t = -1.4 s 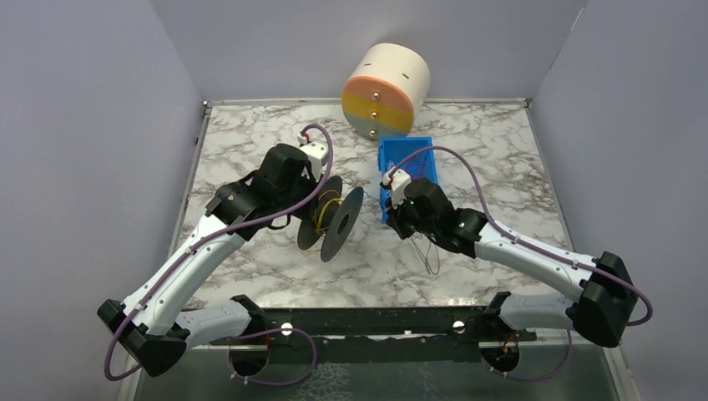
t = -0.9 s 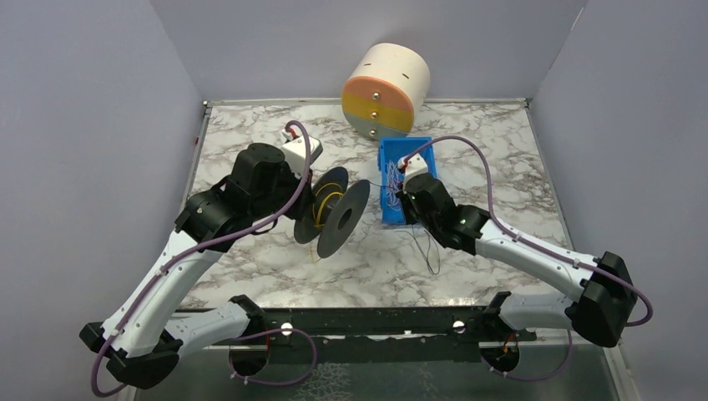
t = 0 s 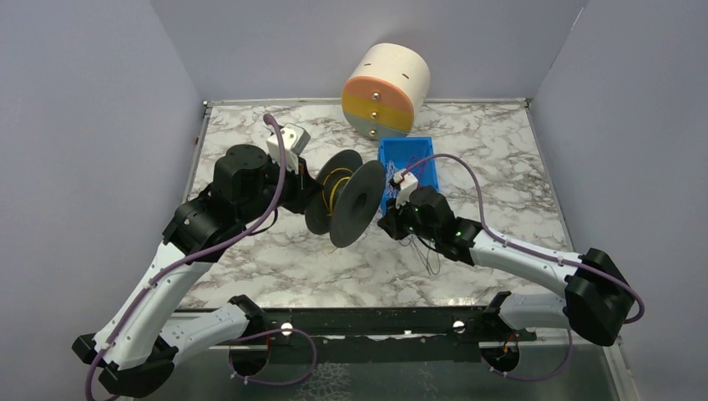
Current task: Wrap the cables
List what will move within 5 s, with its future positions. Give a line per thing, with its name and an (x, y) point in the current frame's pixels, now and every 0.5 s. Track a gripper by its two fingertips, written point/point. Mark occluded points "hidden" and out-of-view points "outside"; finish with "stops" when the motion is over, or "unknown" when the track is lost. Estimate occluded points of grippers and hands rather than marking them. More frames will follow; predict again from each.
black cable spool: (345, 198) (339, 186) (334, 173) (327, 163) (321, 179) (323, 202) (329, 216) (339, 224) (344, 229) stops
thin black cable: (412, 240) (395, 245) (378, 250) (358, 257) (336, 264) (349, 243) (357, 226) (367, 204) (377, 206) (378, 225) (376, 240)
yellow cable: (337, 194) (331, 185) (324, 175) (319, 168) (314, 187) (316, 205) (321, 214) (331, 218) (338, 220) stops
robot's left gripper: (322, 185)/(322, 185) (316, 170)/(316, 170) (308, 161)/(308, 161) (302, 158)/(302, 158) (300, 170)/(300, 170) (306, 184)/(306, 184) (316, 194)/(316, 194) (324, 203)/(324, 203) (330, 212)/(330, 212) stops
robot's right gripper: (379, 221)/(381, 220) (373, 235)/(378, 231) (359, 247)/(362, 243) (330, 256)/(331, 253) (321, 240)/(321, 240) (330, 211)/(330, 211) (350, 181)/(350, 181) (386, 157)/(391, 153) (390, 171)/(396, 167) (389, 195)/(398, 190) (387, 225)/(401, 215)

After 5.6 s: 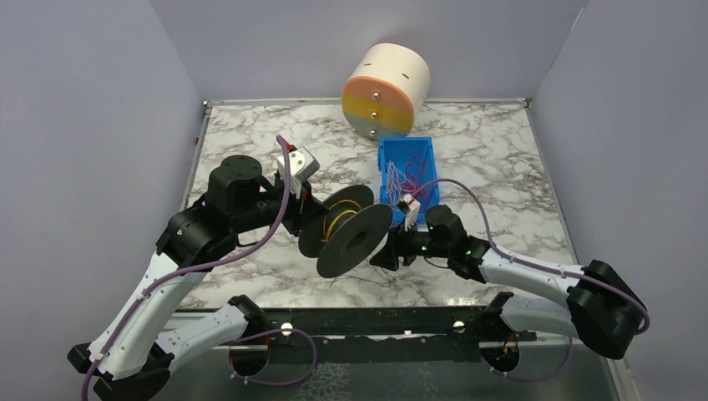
black cable spool: (345, 231) (347, 223) (349, 214) (346, 194) (340, 200) (333, 206) (332, 216) (331, 227) (330, 222) (323, 231) (321, 236)
thin black cable: (373, 256) (370, 258) (368, 261) (357, 264) (343, 267) (330, 271) (342, 259) (354, 247) (353, 227) (345, 212) (347, 213)
yellow cable: (341, 220) (341, 214) (342, 207) (337, 186) (331, 194) (326, 202) (325, 214) (324, 226) (322, 227) (317, 230) (316, 231)
robot's left gripper: (328, 209)/(328, 209) (329, 206)/(329, 206) (330, 196)/(330, 196) (324, 172)/(324, 172) (319, 169)/(319, 169) (317, 178)/(317, 178) (317, 185)/(317, 185) (325, 192)/(325, 192) (329, 184)/(329, 184) (323, 195)/(323, 195) (320, 205)/(320, 205)
robot's right gripper: (371, 260)/(380, 252) (359, 259)/(363, 255) (365, 259)/(365, 259) (356, 272)/(356, 272) (332, 274)/(332, 274) (323, 258)/(323, 256) (325, 228)/(325, 228) (344, 212)/(344, 212) (356, 188)/(356, 188) (380, 169)/(382, 166) (406, 164)/(409, 162)

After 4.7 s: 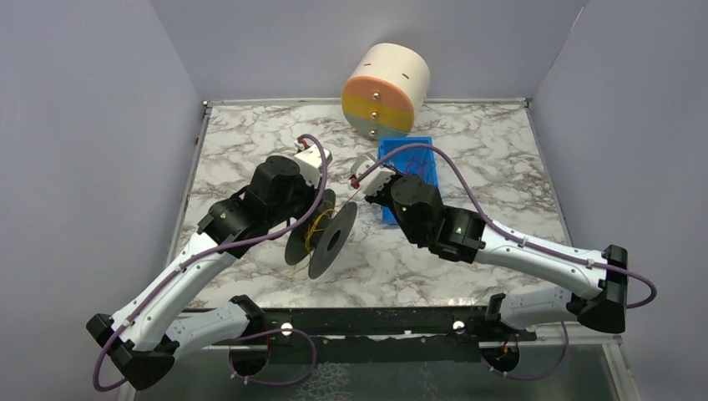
black cable spool: (321, 234) (321, 237) (322, 238) (324, 235) (327, 232) (328, 222) (329, 206) (325, 189) (320, 187) (317, 195) (320, 218)
thin black cable: (344, 207) (349, 217) (356, 237) (357, 245) (358, 253) (357, 256) (355, 258) (346, 263) (332, 267) (321, 253) (327, 235)
yellow cable: (315, 231) (316, 231) (317, 229) (320, 225) (323, 221) (324, 213) (322, 200) (319, 189) (315, 190) (313, 200) (315, 227)
robot's left gripper: (321, 200)/(321, 200) (321, 207)/(321, 207) (321, 204)/(321, 204) (320, 192)/(320, 192) (325, 195)/(325, 195) (326, 195)/(326, 195) (318, 170)/(318, 170) (307, 158)/(307, 158) (300, 154)/(300, 154) (302, 166)/(302, 166) (315, 185)/(315, 185)
robot's right gripper: (389, 167)/(391, 164) (409, 165)/(412, 163) (391, 191)/(400, 187) (379, 234)/(394, 223) (368, 248)/(380, 234) (367, 253)/(368, 250) (368, 266)/(368, 266) (359, 282)/(359, 282) (336, 295)/(336, 295) (327, 265)/(327, 265) (352, 226)/(352, 226)

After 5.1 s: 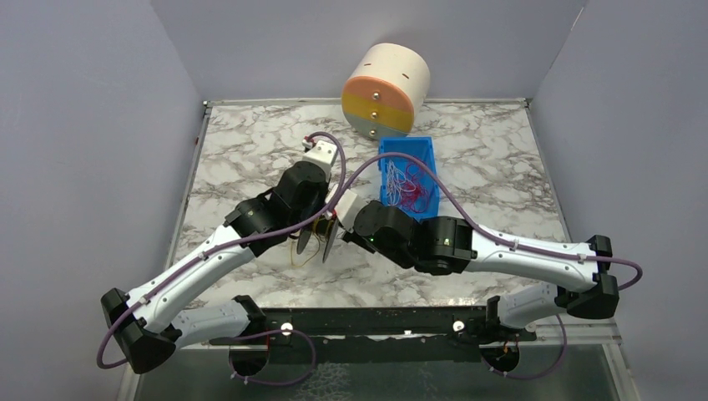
black cable spool: (321, 223) (330, 227) (338, 232) (341, 236) (340, 240) (339, 243) (342, 228) (345, 219) (346, 213) (344, 205) (342, 204)
thin black cable: (329, 233) (340, 228) (351, 224) (356, 227) (357, 233) (358, 240) (357, 237) (352, 227) (349, 223) (346, 229) hidden
yellow cable: (315, 234) (325, 232) (334, 231) (337, 231) (336, 232) (335, 234) (338, 218) (340, 209) (339, 205) stops
robot's left gripper: (319, 188)/(319, 188) (334, 205)/(334, 205) (340, 205)/(340, 205) (339, 211)/(339, 211) (337, 219)/(337, 219) (334, 214)/(334, 214) (332, 199)/(332, 199) (333, 188)/(333, 188) (332, 185)/(332, 185) (327, 177)/(327, 177) (323, 176)/(323, 176)
robot's right gripper: (356, 219)/(356, 219) (376, 196)/(376, 196) (386, 200)/(386, 200) (385, 213)/(386, 212) (393, 219)/(394, 218) (390, 223)/(392, 222) (378, 248)/(384, 242) (359, 264)/(362, 256) (357, 258)/(357, 258) (347, 273)/(347, 273) (335, 268)/(335, 268)

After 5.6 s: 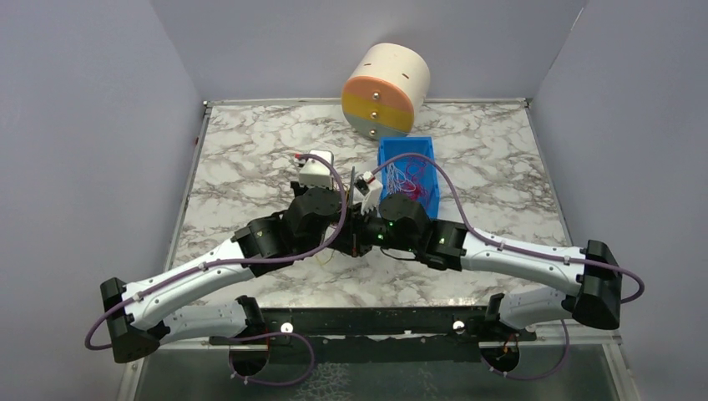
black cable spool: (342, 208) (348, 210) (351, 214) (348, 223) (349, 232) (344, 238) (338, 220) (323, 193) (316, 176) (321, 172) (323, 166)
yellow cable: (336, 218) hidden hidden hidden hidden hidden hidden hidden hidden hidden (324, 181)
robot's left gripper: (323, 183)/(323, 183) (334, 197)/(334, 197) (342, 201)/(342, 201) (347, 210)/(347, 210) (353, 222)/(353, 222) (354, 231)/(354, 231) (347, 217)/(347, 217) (326, 173)/(326, 173) (324, 155)/(324, 155) (333, 151)/(333, 151) (320, 137)/(320, 137)
robot's right gripper: (327, 243)/(327, 243) (344, 236)/(344, 236) (356, 230)/(356, 230) (359, 231)/(359, 231) (369, 226)/(370, 227) (394, 223)/(395, 224) (402, 221)/(403, 222) (401, 220)/(403, 220) (394, 229)/(397, 229) (380, 249)/(384, 248) (359, 258)/(370, 252)

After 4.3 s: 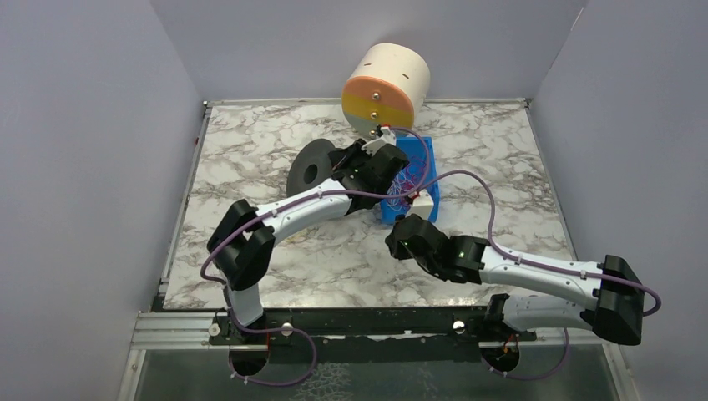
black cable spool: (320, 175) (322, 169) (322, 163) (325, 168) (330, 174) (333, 179) (335, 180) (343, 179) (355, 176) (360, 173) (361, 182)
yellow cable: hidden hidden (324, 177) (324, 175) (324, 178) (327, 180) (328, 180) (332, 177) (339, 172) stops
robot's left gripper: (330, 154)/(330, 154) (329, 140)/(329, 140) (313, 130)/(313, 130) (309, 135)/(309, 135) (314, 142)/(314, 142) (319, 144)/(319, 144) (321, 148)/(321, 148) (322, 145)/(322, 145) (329, 142)/(329, 142) (333, 137)/(333, 137) (332, 143)/(332, 143)
robot's right gripper: (388, 238)/(391, 238) (369, 256)/(378, 252) (344, 257)/(357, 249) (322, 245)/(336, 231) (314, 257)/(321, 236) (308, 261)/(311, 245) (318, 263)/(320, 256) (332, 265)/(335, 248) (335, 263)/(338, 243) (328, 258)/(329, 250) (349, 254)/(349, 254)

